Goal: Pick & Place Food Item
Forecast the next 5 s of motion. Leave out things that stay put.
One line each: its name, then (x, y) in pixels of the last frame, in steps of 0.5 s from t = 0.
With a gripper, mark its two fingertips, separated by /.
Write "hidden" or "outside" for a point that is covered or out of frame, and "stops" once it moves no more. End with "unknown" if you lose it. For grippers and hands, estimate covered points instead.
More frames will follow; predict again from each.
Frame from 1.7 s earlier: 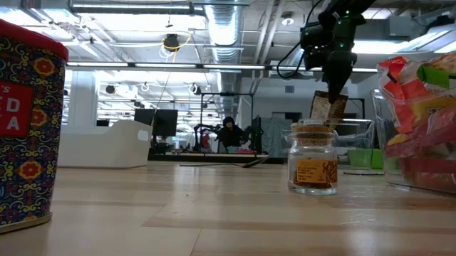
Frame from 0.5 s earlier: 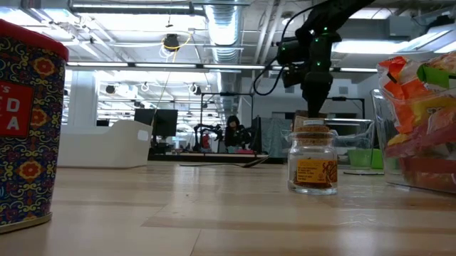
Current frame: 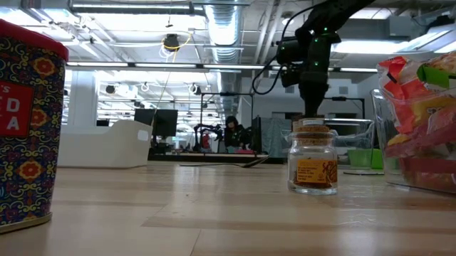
smoked paprika tin: (11, 125) (11, 125) (11, 125) (11, 125) (11, 125) (11, 125) (11, 125) (11, 125) (47, 130) (92, 135) (120, 139)
robot's left gripper: outside outside outside outside outside outside outside outside outside/(24, 97) (58, 97)/(57, 47) (63, 141)/(63, 81)
robot's right gripper: (306, 121)/(306, 121) (301, 100)/(303, 101) (311, 41)/(314, 46) (335, 1)/(337, 10) outside/(338, 8) outside/(338, 8) outside/(337, 7) outside/(337, 7) outside/(337, 7) outside/(337, 7) (338, 1)/(340, 10)

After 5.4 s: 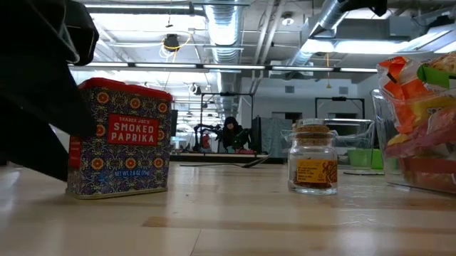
smoked paprika tin: (120, 139) (129, 135) (160, 107) (212, 43) (208, 41) (209, 38) (212, 31) (214, 26) (214, 27) (216, 22) (229, 20)
robot's left gripper: (75, 176)/(92, 134) (103, 164)/(118, 135) (142, 135)/(150, 117) (198, 63)/(201, 44) (198, 57)/(201, 43) (198, 54)/(201, 40) (202, 47)/(203, 33) (207, 39)/(208, 24) (204, 40)/(205, 25) (206, 37)/(207, 21) (185, 71)/(190, 44)
robot's right gripper: (338, 2)/(340, 10) (338, 2)/(340, 10) outside/(336, 0) outside outside/(242, 3) outside/(217, 16) outside/(211, 13) outside/(205, 12) (212, 6)/(206, 27) (214, 12)/(208, 28) (222, 8)/(218, 24)

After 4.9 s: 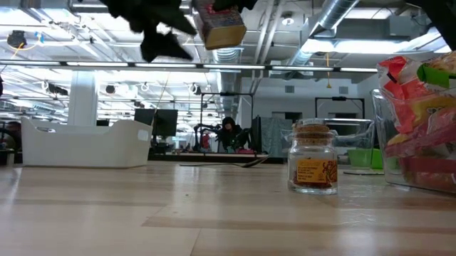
smoked paprika tin: (219, 21) (269, 16) (317, 61) (332, 99) (326, 124) (322, 141) (323, 144) stops
robot's left gripper: (194, 59)/(197, 36) (173, 82)/(179, 58) (175, 81)/(182, 64) (182, 74)/(191, 58) (186, 70)/(194, 55) (187, 69)/(195, 55) (188, 67)/(196, 52) (191, 64)/(198, 49) (195, 58)/(202, 43) (215, 30)/(221, 14) (234, 30)/(241, 19)
robot's right gripper: (217, 11)/(212, 28) (261, 8)/(260, 20) (314, 54)/(322, 61) (334, 98)/(346, 100) (324, 121)/(336, 122) (317, 135)/(329, 135) (318, 139)/(332, 139) (318, 126)/(333, 126) (320, 79)/(331, 86) (327, 48)/(335, 61) (324, 39)/(331, 55)

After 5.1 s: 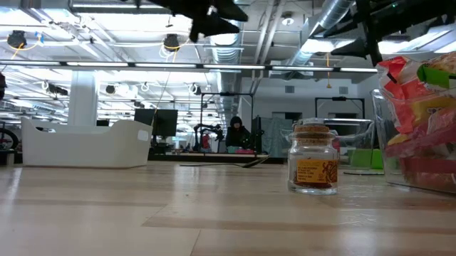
dark metal fork: (224, 164) (224, 164) (224, 164) (224, 164) (222, 161) (229, 140) (207, 91) (143, 77) (93, 103) (83, 124) (100, 122)
white plastic bin: (87, 144) (87, 144) (87, 144) (87, 144) (87, 144) (87, 144) (87, 144) (87, 144) (87, 144) (90, 144) (99, 144)
robot's left gripper: (239, 31)/(247, 21) (253, 103)/(261, 99) (261, 135)/(272, 133) (259, 154)/(271, 157) (253, 161)/(260, 163) (267, 147)/(267, 147) (263, 67)/(263, 67) (195, 63)/(195, 63) (141, 109)/(141, 109) (136, 124)/(136, 124) (165, 108)/(165, 108)
robot's right gripper: (323, 36)/(330, 52) (327, 25)/(332, 43) (327, 27)/(332, 45) (327, 31)/(333, 49) stops

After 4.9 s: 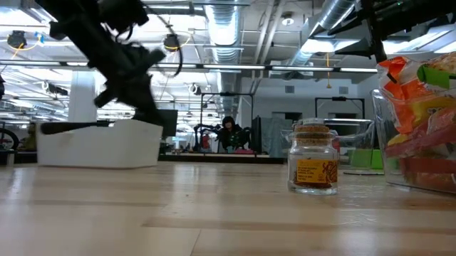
dark metal fork: (97, 125) (120, 105) hidden hidden hidden hidden hidden hidden hidden hidden hidden
white plastic bin: (99, 144) (101, 144) (97, 144) (94, 144) (92, 144) (90, 144) (90, 144) (90, 144) (90, 144) (90, 144) (96, 144)
robot's left gripper: (157, 116)/(157, 116) (168, 91)/(168, 91) (147, 126)/(147, 126) (142, 131)/(142, 131) (145, 128)/(145, 128) (146, 128)/(146, 128) (149, 126)/(150, 126) (148, 127)/(153, 123) (158, 118)/(158, 118) (155, 121)/(155, 121) (149, 132)/(149, 132)

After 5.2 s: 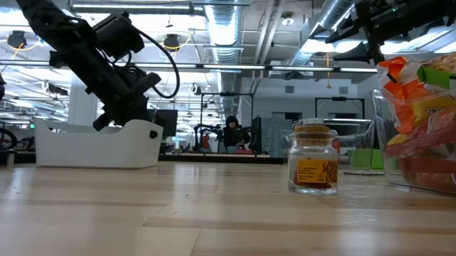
robot's left gripper: (155, 136)/(155, 136) (153, 132)/(153, 132) (164, 89)/(165, 89) (182, 14)/(182, 4) (197, 16)/(197, 1) (196, 18)/(197, 5) (190, 13)/outside (188, 8)/outside outside (191, 5)/outside (191, 9)/outside
robot's right gripper: (325, 42)/(333, 58) (325, 42)/(333, 57) (325, 42)/(333, 57) (324, 27)/(327, 47) (351, 58)/(359, 78) (431, 76)/(446, 87) (419, 92)/(430, 100) (428, 99)/(440, 106) (429, 118)/(450, 119) (437, 131)/outside (438, 144)/outside

